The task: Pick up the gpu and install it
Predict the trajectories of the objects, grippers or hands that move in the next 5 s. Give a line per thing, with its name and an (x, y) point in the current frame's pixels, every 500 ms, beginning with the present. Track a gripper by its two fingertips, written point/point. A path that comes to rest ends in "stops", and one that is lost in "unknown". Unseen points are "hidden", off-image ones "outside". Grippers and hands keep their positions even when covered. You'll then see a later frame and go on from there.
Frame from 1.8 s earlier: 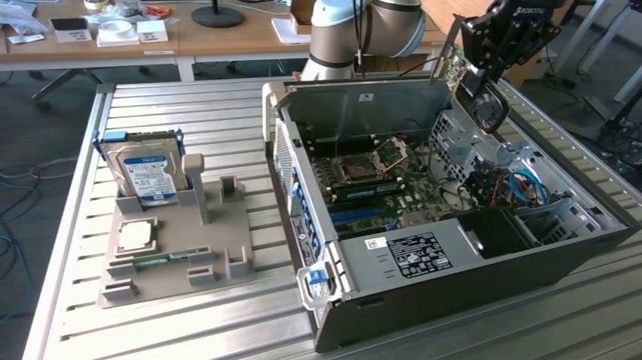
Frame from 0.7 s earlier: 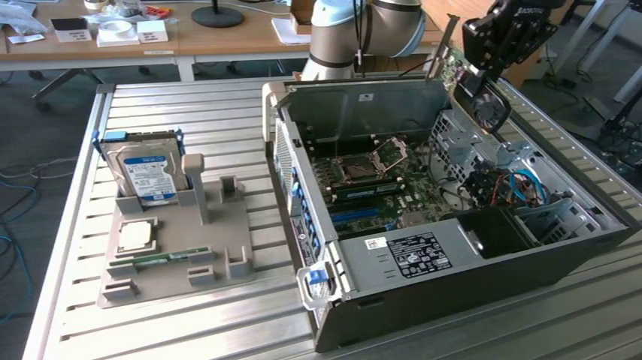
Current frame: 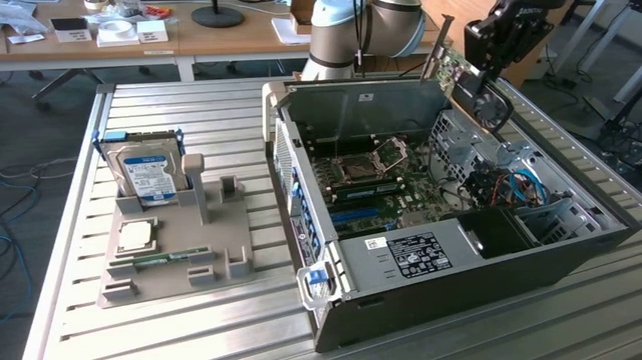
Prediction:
green graphics card with black fan: (470, 87) (468, 86) (466, 86) (464, 86) (463, 86) (462, 87) (461, 87) stops

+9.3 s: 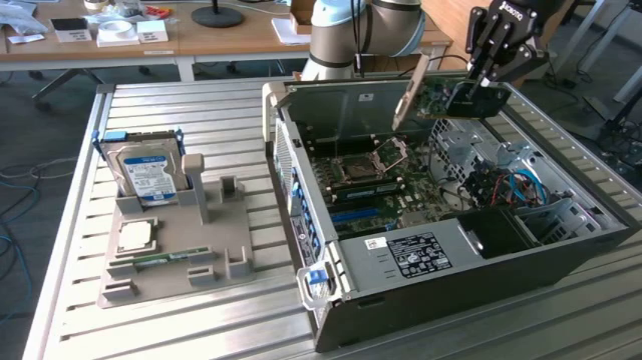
green graphics card with black fan: (454, 96) (454, 98) (453, 100) (453, 102) (452, 104) (450, 106) (447, 109) (445, 112) (443, 114) stops
gripper: (468, 91)/(473, 98) (467, 91)/(474, 98) (467, 91)/(474, 98) (467, 91)/(474, 98) (464, 96)/(471, 103) (460, 99)/(467, 106) (460, 99)/(466, 107) (458, 102)/(465, 109) (456, 107)/(462, 114) stops

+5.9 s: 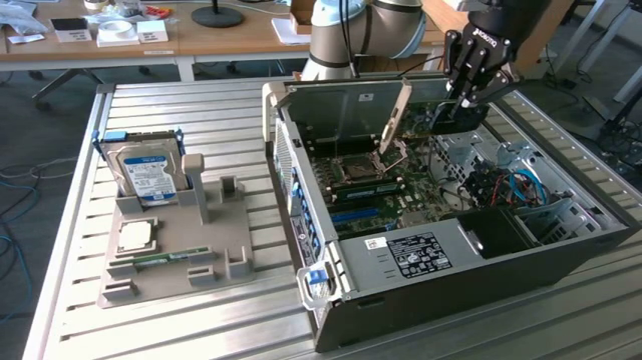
green graphics card with black fan: (434, 118) (433, 119) (432, 121) (431, 122) (430, 124) (428, 126) (427, 129) (425, 131) stops
gripper: (448, 110)/(454, 117) (445, 113)/(451, 120) (444, 115)/(450, 122) (444, 115)/(450, 122) (443, 115)/(449, 122) (442, 118)/(448, 125) (441, 121)/(447, 128) (440, 122)/(446, 129) stops

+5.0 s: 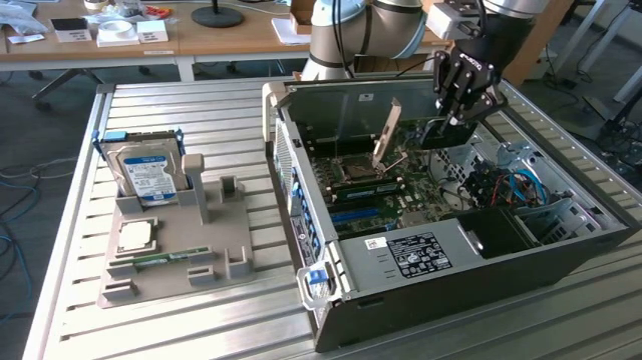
green graphics card with black fan: (423, 134) (423, 135) (423, 136) (421, 138) (419, 140) (417, 141) (414, 143) stops
gripper: (438, 126)/(444, 133) (438, 127)/(444, 134) (438, 127)/(444, 134) (436, 129)/(442, 136) (432, 132)/(437, 139) (430, 134)/(435, 141) (428, 135)/(434, 142) stops

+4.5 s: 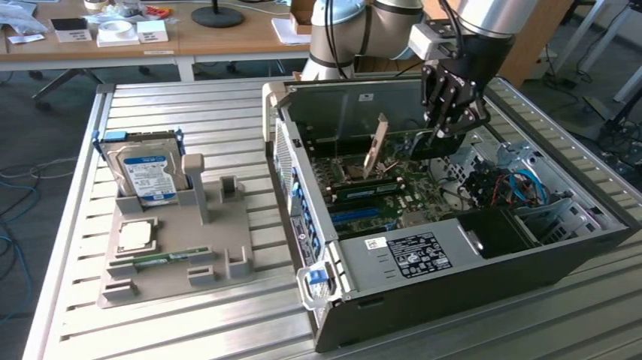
green graphics card with black fan: (413, 145) (413, 146) (412, 147) (412, 148) (411, 149) (410, 150) (407, 151) (404, 153) stops
gripper: (427, 137)/(433, 145) (427, 138)/(432, 146) (426, 139)/(432, 146) (426, 140)/(431, 147) (425, 141)/(431, 148) (425, 141)/(430, 149) (421, 143)/(427, 150) (418, 145)/(424, 153) stops

